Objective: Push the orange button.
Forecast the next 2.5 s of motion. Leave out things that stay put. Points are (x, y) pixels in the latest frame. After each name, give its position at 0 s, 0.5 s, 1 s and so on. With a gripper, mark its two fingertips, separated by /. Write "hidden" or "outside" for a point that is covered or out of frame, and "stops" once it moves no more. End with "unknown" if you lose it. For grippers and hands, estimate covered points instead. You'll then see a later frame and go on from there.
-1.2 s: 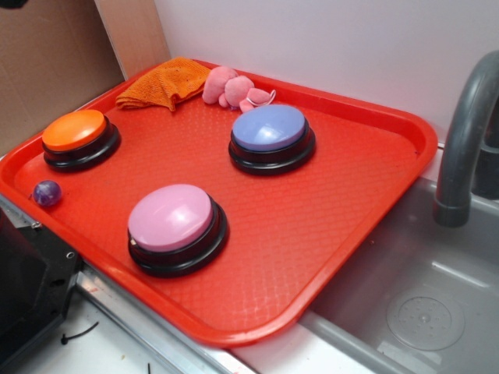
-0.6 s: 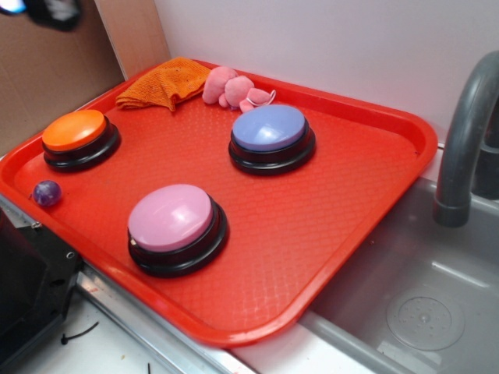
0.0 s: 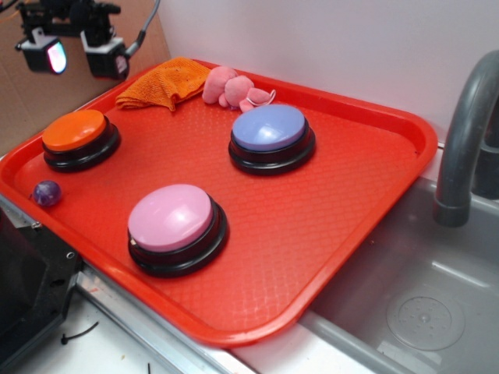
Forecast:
robot's right gripper: (58, 72)/(110, 76) (47, 99)/(95, 102) (63, 115)/(109, 120) (56, 106)/(103, 112) (48, 84)/(95, 91) (45, 62)/(92, 68)

